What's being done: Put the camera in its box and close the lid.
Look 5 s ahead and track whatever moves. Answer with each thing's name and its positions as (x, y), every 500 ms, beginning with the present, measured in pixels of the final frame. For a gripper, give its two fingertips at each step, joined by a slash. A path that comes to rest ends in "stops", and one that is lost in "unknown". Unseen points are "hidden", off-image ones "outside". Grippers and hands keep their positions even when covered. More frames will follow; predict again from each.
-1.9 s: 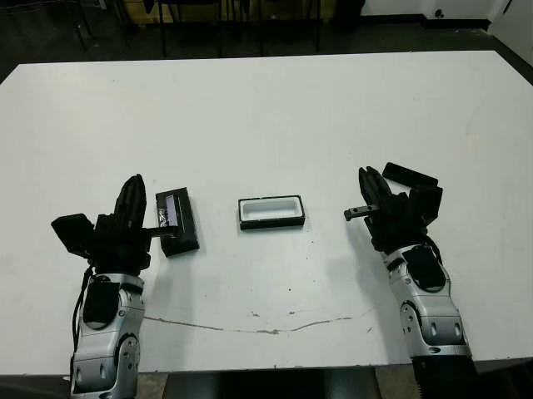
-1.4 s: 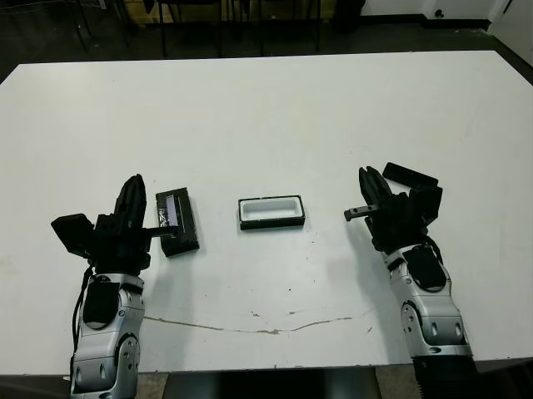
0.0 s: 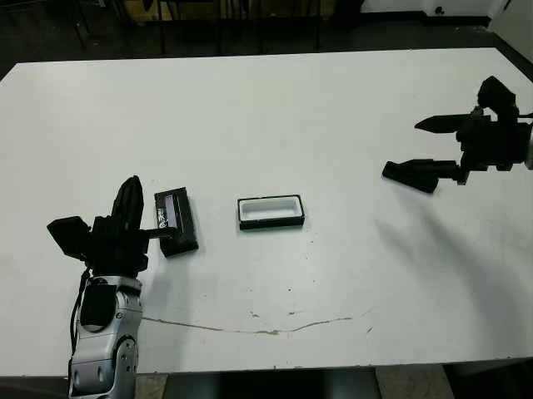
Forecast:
small black camera: (410, 178) (410, 178) (410, 178) (410, 178) (410, 178) (410, 178) (403, 183) (395, 189) (363, 155) (320, 126) (294, 165)
right gripper: (398, 165)/(414, 126) (394, 173)/(415, 135) (391, 181)/(415, 144) (390, 190)/(419, 150) (392, 204)/(423, 176) (397, 197)/(434, 176) (396, 197)/(424, 180) (393, 200)/(406, 185) (364, 170)/(372, 153) (323, 143)/(329, 124) (297, 177)/(300, 157)

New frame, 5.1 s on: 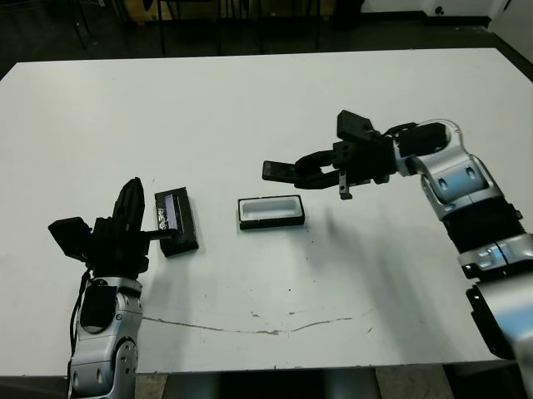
small black camera: (291, 174) (283, 188) (281, 192) (279, 196) (277, 199) (274, 202) (274, 204) (275, 205) (274, 206) (271, 208) (270, 208)
left gripper: (132, 180)/(137, 178) (133, 182)/(138, 180) (133, 183)/(138, 181) (133, 184)/(138, 182) (134, 185)/(139, 183) (134, 186)/(139, 183) (135, 187)/(140, 184) (136, 188)/(141, 185) stops
right gripper: (294, 185)/(296, 165) (286, 198)/(287, 177) (286, 202)/(285, 181) (284, 205)/(282, 184) (282, 207)/(280, 187) (280, 209)/(277, 189) (280, 211)/(277, 191) (282, 213)/(278, 192) (281, 214)/(276, 194) (276, 215)/(271, 196) (277, 218)/(269, 196)

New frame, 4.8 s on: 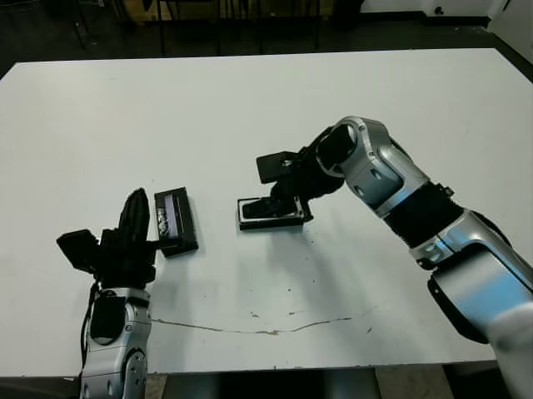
left gripper: (137, 190)/(142, 188) (137, 191)/(142, 188) (137, 191)/(143, 189) (136, 190)/(142, 187) (134, 189)/(142, 186) (144, 200)/(164, 194) (154, 211)/(196, 202) (149, 213)/(200, 200) (150, 217)/(204, 200) (153, 217)/(207, 201) (152, 221)/(206, 205)
right gripper: (276, 215)/(271, 196) (279, 221)/(265, 196) (284, 220)/(263, 180) (299, 178)/(300, 116) (326, 141)/(360, 89) (339, 166)/(358, 148) (335, 173)/(341, 167) (335, 178)/(341, 172) (335, 180)/(341, 174) (334, 181)/(340, 175) (333, 184)/(339, 178)

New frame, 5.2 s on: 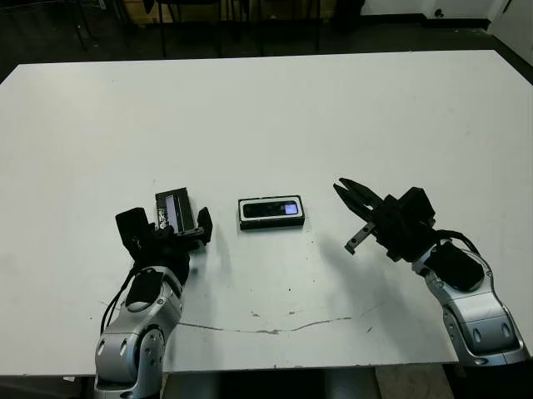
black box lid: (177, 221) (177, 221) (173, 220) (177, 212) (192, 197) (207, 182) (219, 178) (229, 190) (239, 196) (248, 201) (249, 202)
left gripper: (152, 223)/(206, 207) (151, 223)/(201, 207) (153, 222)/(193, 217) (160, 213)/(195, 213) (180, 194)/(206, 205) (200, 174)/(217, 197) (214, 168)/(227, 197) (220, 181)/(235, 207) (232, 187)/(242, 213) (241, 191)/(248, 219) (242, 192)/(250, 219)
right gripper: (333, 185)/(339, 179) (333, 185)/(339, 179) (333, 185)/(339, 180) (336, 184)/(342, 179) (342, 181)/(348, 177) (349, 179)/(355, 175) (354, 178)/(361, 174) (357, 180)/(364, 176) (355, 182)/(362, 178) (353, 184)/(360, 180) (351, 185)/(358, 181)

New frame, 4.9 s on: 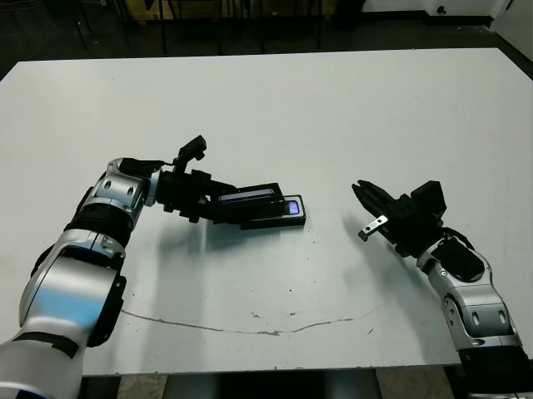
black box lid: (248, 202) (252, 200) (250, 195) (240, 176) (242, 181) (252, 199) (253, 201) (252, 203) (263, 205) (269, 206) (274, 207)
left gripper: (242, 192)/(249, 219) (246, 190)/(254, 219) (242, 185)/(252, 214) (232, 167)/(244, 195) (234, 173)/(247, 200) (244, 190)/(255, 219) (247, 194)/(258, 223) (246, 194)/(258, 224) (257, 196)/(266, 228) (265, 197)/(272, 229) (269, 197)/(276, 230)
right gripper: (351, 185)/(358, 180) (351, 189)/(356, 185) (349, 191)/(355, 187) (348, 194)/(354, 190) stops

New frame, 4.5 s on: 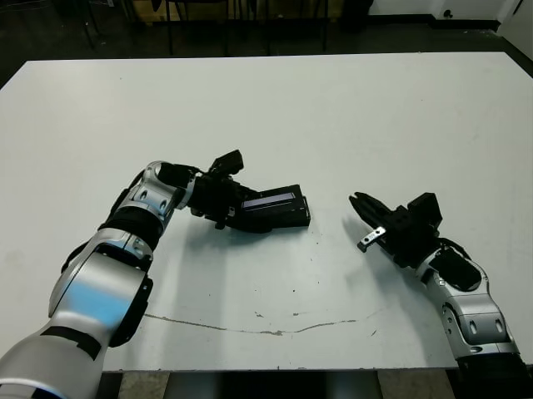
left gripper: (265, 197)/(272, 229) (269, 197)/(276, 230) (274, 198)/(279, 231) (280, 194)/(286, 232) (272, 184)/(277, 231) (209, 190)/(216, 241) (201, 154)/(227, 181) (226, 145)/(252, 153) (271, 169)/(279, 170) (268, 181)/(275, 182) (266, 188)/(272, 190)

